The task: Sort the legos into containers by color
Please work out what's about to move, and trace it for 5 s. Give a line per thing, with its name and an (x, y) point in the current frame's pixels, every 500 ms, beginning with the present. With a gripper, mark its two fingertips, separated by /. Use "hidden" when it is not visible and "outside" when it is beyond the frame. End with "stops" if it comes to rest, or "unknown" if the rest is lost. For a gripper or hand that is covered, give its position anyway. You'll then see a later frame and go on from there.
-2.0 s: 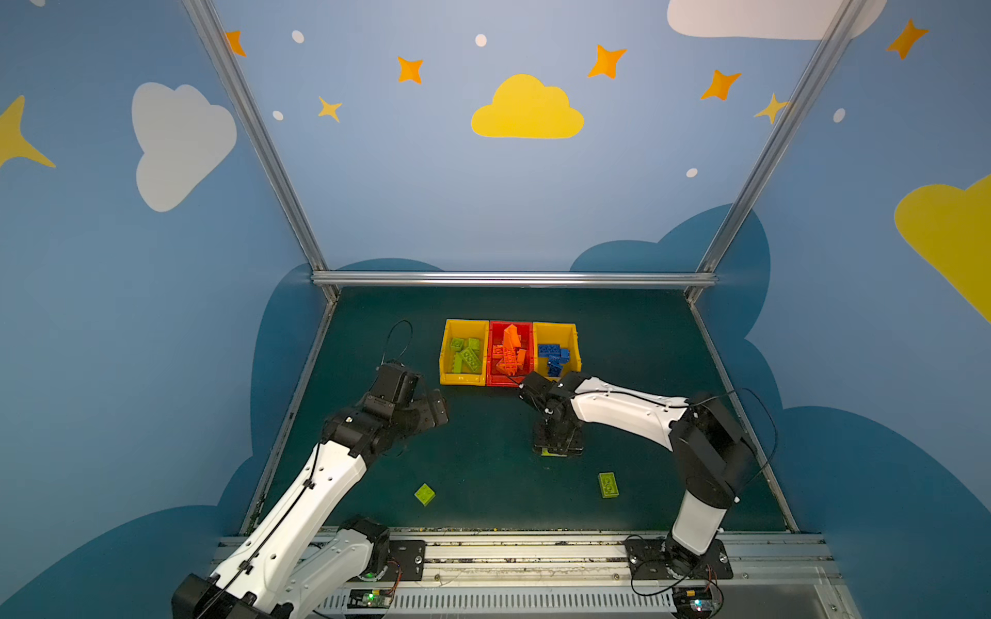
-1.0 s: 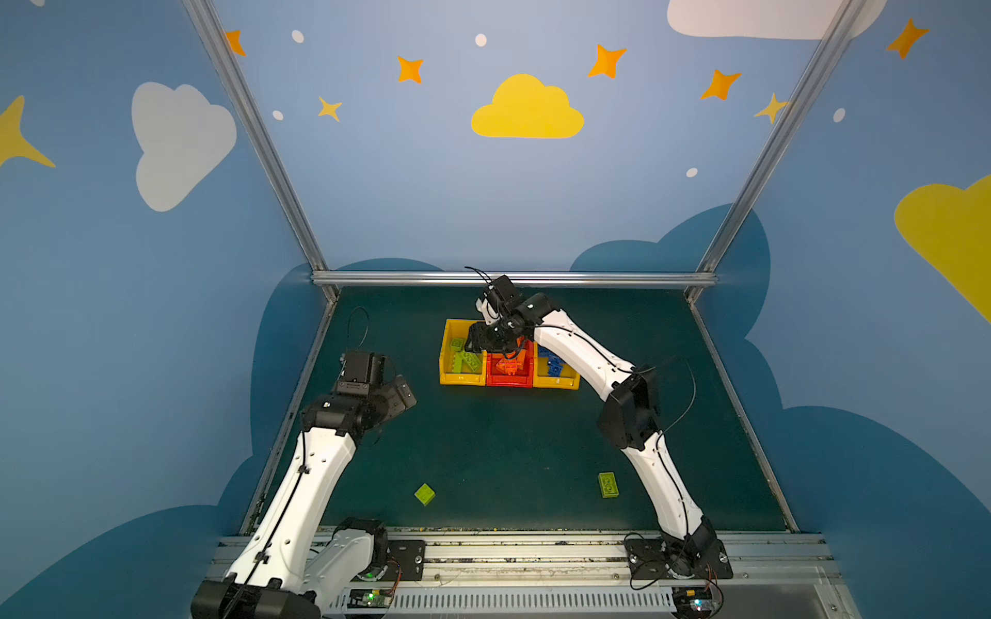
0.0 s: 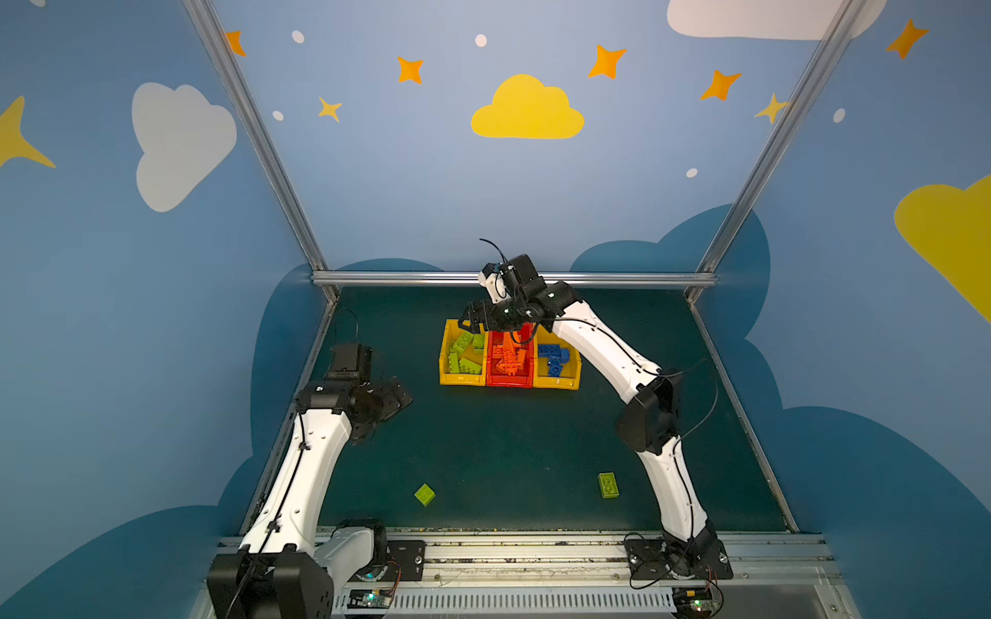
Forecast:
square green lego brick: (424, 494) (424, 494) (424, 494) (424, 494) (426, 495) (446, 457) (454, 384) (455, 342) (461, 348) stops
robot's left gripper: (370, 422)/(407, 399) (389, 476)/(424, 449) (400, 505)/(426, 475) (407, 508)/(434, 482) (415, 507)/(435, 489) (433, 485)/(442, 479) (453, 377)/(461, 374) (443, 339)/(461, 331) (442, 347)/(472, 332) (413, 413)/(449, 390) (391, 441)/(426, 412)
robot's right gripper: (459, 324)/(486, 322) (495, 367)/(529, 364) (549, 411)/(584, 408) (578, 422)/(612, 421) (586, 425)/(619, 426) (599, 428)/(632, 430) (603, 421)/(638, 427) (599, 396)/(635, 406) (597, 425)/(632, 434) (588, 475)/(619, 480) (599, 489)/(610, 490)

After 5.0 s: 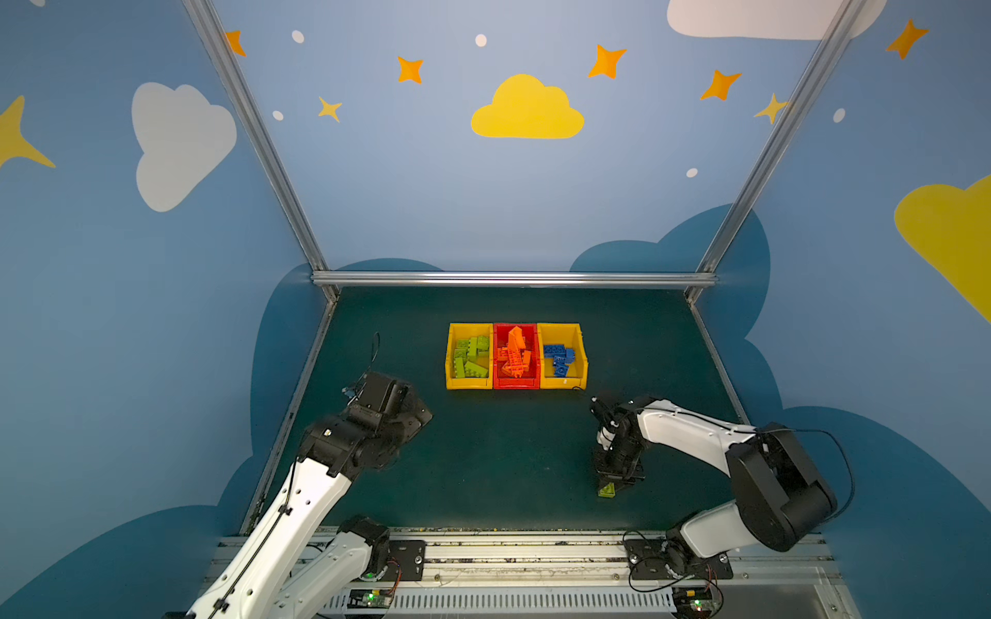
rectangular green lego brick: (607, 486) (573, 415) (508, 354) (479, 347) (467, 343) stops
robot's left gripper: (391, 441)/(426, 412) (394, 429)/(428, 401) (382, 412)/(414, 385) (376, 403)/(407, 377) (360, 398)/(392, 374) (342, 393)/(379, 376) (355, 380)/(393, 368) (363, 383)/(399, 374) (372, 376)/(408, 371) stops
robot's right gripper: (599, 489)/(610, 490) (566, 417)/(576, 418) (501, 358)/(508, 358) (468, 346)/(479, 344) (469, 323)/(492, 318) (557, 354)/(586, 348) (608, 386)/(643, 383) (634, 378)/(670, 382) (639, 379)/(675, 383) (629, 380)/(661, 382) (626, 376)/(658, 376)

